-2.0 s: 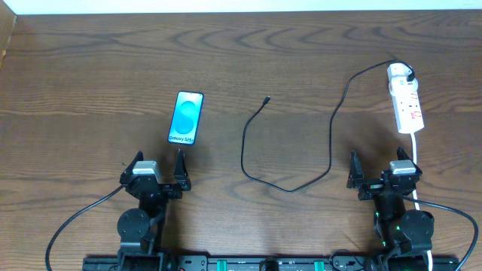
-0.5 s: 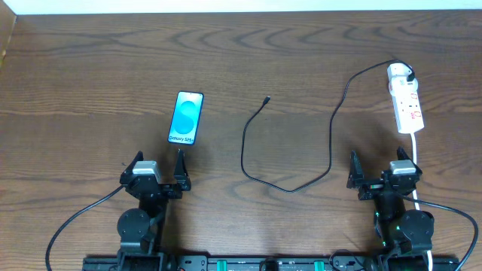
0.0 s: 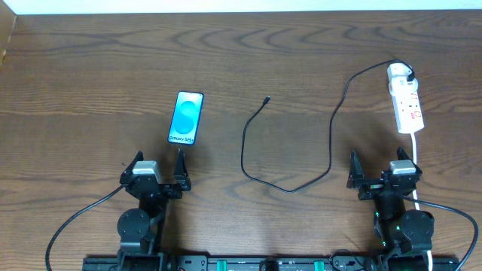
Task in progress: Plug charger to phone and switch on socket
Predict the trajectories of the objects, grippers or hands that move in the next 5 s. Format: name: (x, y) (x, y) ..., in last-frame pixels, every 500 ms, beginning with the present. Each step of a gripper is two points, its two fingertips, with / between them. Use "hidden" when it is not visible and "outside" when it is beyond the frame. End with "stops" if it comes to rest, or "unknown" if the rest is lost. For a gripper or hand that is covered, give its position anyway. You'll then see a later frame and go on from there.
left gripper: (140, 151)/(181, 150) (140, 151)/(181, 150) (140, 151)/(181, 150) (140, 151)/(181, 150) (140, 151)/(181, 150) (140, 147)/(182, 145) (142, 123)/(186, 122) (143, 99)/(190, 99) (157, 99)/(201, 100) (165, 103)/(207, 104) (166, 107)/(206, 109)

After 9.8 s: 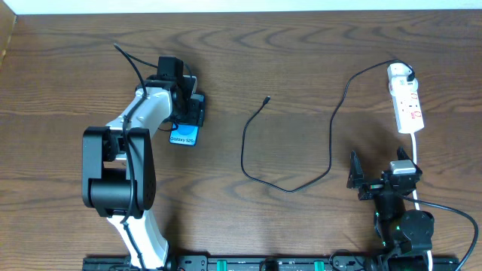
blue-screen smartphone: (187, 120) (187, 122) (187, 122) (190, 120) (198, 114) (206, 113) (214, 115) (218, 115) (221, 113) (226, 106) (233, 99)
left gripper: (171, 113)/(203, 116) (170, 115)/(206, 118) (172, 115)/(203, 118) (176, 114)/(205, 115) (184, 112)/(212, 108) (193, 115)/(219, 104) (203, 120)/(226, 101) (208, 123)/(230, 99) (211, 121)/(231, 96) (219, 115)/(234, 88) (229, 112)/(237, 81)
right gripper: (353, 151)/(400, 148) (353, 151)/(400, 148) (353, 151)/(400, 148) (353, 151)/(400, 148) (353, 151)/(400, 148) (353, 151)/(400, 148) (353, 151)/(400, 148) (353, 151)/(400, 148) (351, 149)/(396, 148) (342, 135)/(373, 138) (332, 125)/(345, 129)

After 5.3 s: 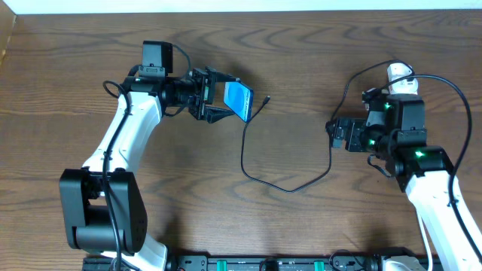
blue-screen smartphone: (237, 99) (239, 97) (239, 97) (239, 97) (239, 97) (239, 97) (238, 97) (238, 97) (263, 72) (250, 56) (240, 51)
left gripper: (235, 113)/(239, 79) (239, 114)/(239, 78) (238, 114)/(238, 78) (238, 114)/(238, 78) (238, 114)/(238, 78) (237, 114)/(237, 78) (237, 113)/(237, 78) (235, 108)/(234, 78) (233, 91)/(238, 66) (227, 71)/(232, 44) (225, 59)/(230, 32)
right gripper: (328, 126)/(332, 126) (324, 126)/(327, 125) (317, 113)/(321, 114) (308, 95)/(313, 99) (276, 95)/(282, 98) (243, 95)/(251, 97) (234, 94)/(239, 96) (239, 93)/(243, 96) (268, 68)/(271, 72) (261, 53)/(263, 59) (252, 49)/(255, 55)

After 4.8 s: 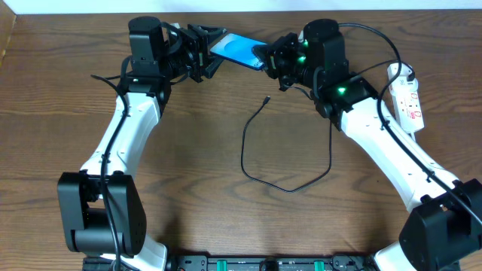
blue-screen smartphone: (240, 51) (242, 51) (242, 50) (242, 50) (241, 49) (240, 49) (236, 77) (252, 98) (249, 99) (246, 100) (245, 101)
left gripper: (223, 59)/(226, 29) (230, 58)/(237, 38) (233, 54)/(240, 43) (232, 53)/(239, 42) (232, 50)/(239, 40) (232, 46)/(240, 37) (230, 67)/(234, 63) (252, 85)/(255, 82) (249, 87)/(252, 84) (246, 88)/(249, 86) (246, 90)/(249, 87)
right gripper: (252, 49)/(255, 55) (252, 49)/(255, 55) (253, 50)/(255, 56) (251, 50)/(254, 57) (249, 49)/(253, 59) (243, 52)/(255, 71) (260, 59)/(265, 72) (271, 87)/(272, 98) (267, 89)/(267, 97) (262, 90)/(261, 95) (261, 90)/(259, 94)

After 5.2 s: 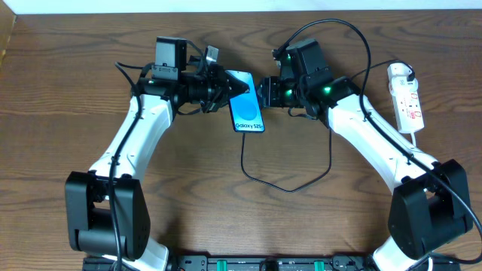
blue-screen smartphone: (245, 102) (241, 100) (227, 95) (210, 91) (199, 88) (199, 88) (200, 89) (199, 86) (196, 69) (193, 43) (193, 41)
left gripper: (246, 90)/(249, 88) (243, 88)/(246, 87) (229, 83)/(232, 80) (214, 78)/(217, 76) (203, 75)/(206, 73) (203, 76)/(206, 73) (203, 76)/(206, 74) (202, 74)/(205, 72) (199, 56)/(202, 53) (196, 30)/(199, 26) (195, 27)/(198, 23)
right gripper: (261, 90)/(258, 94) (259, 93)/(256, 98) (261, 103)/(259, 107) (279, 92)/(277, 97) (264, 85)/(261, 92) (260, 97)/(258, 103) (250, 100)/(249, 105) (254, 102)/(254, 106) (268, 92)/(268, 96) (254, 96)/(255, 99) (230, 112)/(231, 115)

